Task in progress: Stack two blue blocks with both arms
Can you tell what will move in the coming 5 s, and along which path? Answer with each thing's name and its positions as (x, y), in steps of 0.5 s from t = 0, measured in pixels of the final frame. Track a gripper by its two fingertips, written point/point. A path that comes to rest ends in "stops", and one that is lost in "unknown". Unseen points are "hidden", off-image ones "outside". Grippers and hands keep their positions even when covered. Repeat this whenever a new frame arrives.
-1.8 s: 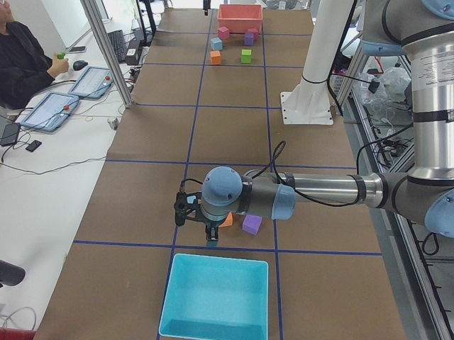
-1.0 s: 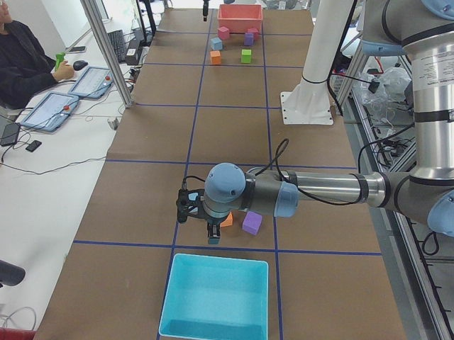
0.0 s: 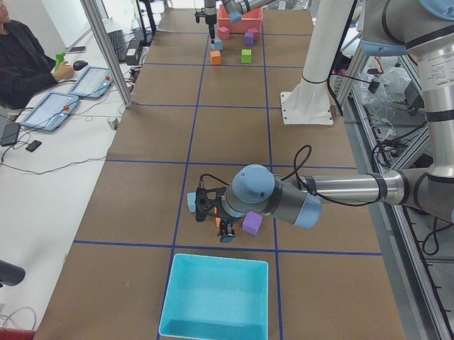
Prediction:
light blue block: (216, 44) (216, 44) (216, 44) (216, 44) (216, 44) (214, 42) (212, 43) (212, 46) (212, 49) (221, 60) (229, 70)
robot's left gripper: (220, 234)/(220, 207) (220, 235)/(220, 207) (220, 235)/(220, 207) (221, 235)/(220, 208) (220, 235)/(220, 208) (218, 234)/(217, 207) (197, 218)/(197, 193) (185, 199)/(184, 178) (179, 202)/(179, 182) (181, 207)/(181, 189) (186, 205)/(185, 187)
robot's right gripper: (211, 43)/(210, 36) (212, 43)/(209, 36) (213, 42)/(210, 36) (215, 46)/(211, 39) (216, 47)/(213, 41) (214, 47)/(212, 42) (207, 38)/(205, 34) (206, 45)/(206, 40) (213, 57)/(213, 52) (224, 69)/(224, 63) (227, 74)/(228, 68)

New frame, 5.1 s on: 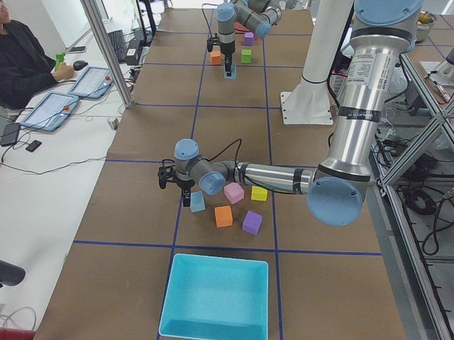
light blue block: (230, 72) (232, 74) (231, 79) (227, 86) (224, 92) (222, 94) (220, 97) (218, 99) (217, 100) hidden hidden
light blue block: (196, 201) (196, 201) (196, 201) (196, 201) (196, 201) (196, 201) (196, 201) (196, 201) (196, 201) (196, 177) (195, 146)
robot's left gripper: (186, 205)/(185, 187) (187, 206)/(186, 188) (188, 209)/(187, 192) (190, 213)/(189, 195) (192, 212)/(191, 194) (194, 211)/(193, 193) (195, 211)/(194, 193) (195, 211)/(194, 194) (196, 210)/(195, 196) (196, 202)/(196, 191) (195, 157)/(194, 148)
robot's right gripper: (228, 75)/(228, 68) (230, 78)/(230, 71) (230, 81)/(231, 75) (225, 92)/(225, 85) (220, 97)/(221, 90) (218, 100)/(219, 93) (217, 101)/(218, 94) (216, 102)/(218, 92) (213, 98)/(215, 88) (208, 84)/(210, 75) (204, 59)/(205, 51)

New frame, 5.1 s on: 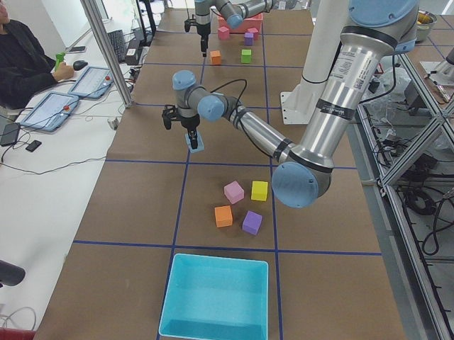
light blue block: (194, 142) (205, 109) (211, 95) (215, 93) stops
robot's left gripper: (195, 149)/(194, 140) (208, 111)/(205, 104) (215, 95)/(211, 89) (217, 96)/(213, 90) (217, 96)/(214, 90) (217, 96)/(213, 90) (217, 96)/(212, 87) (203, 87)/(201, 76) (184, 110)/(185, 96) (179, 159)/(185, 140) (196, 208)/(201, 184)
robot's right gripper: (203, 56)/(204, 48) (197, 39)/(198, 31) (196, 32)/(195, 24) (196, 31)/(195, 24) (197, 31)/(196, 24) (197, 31)/(196, 24) (197, 32)/(196, 24) (197, 32)/(196, 24) (197, 29)/(196, 22) (199, 14)/(199, 9) (205, 8)/(205, 2)

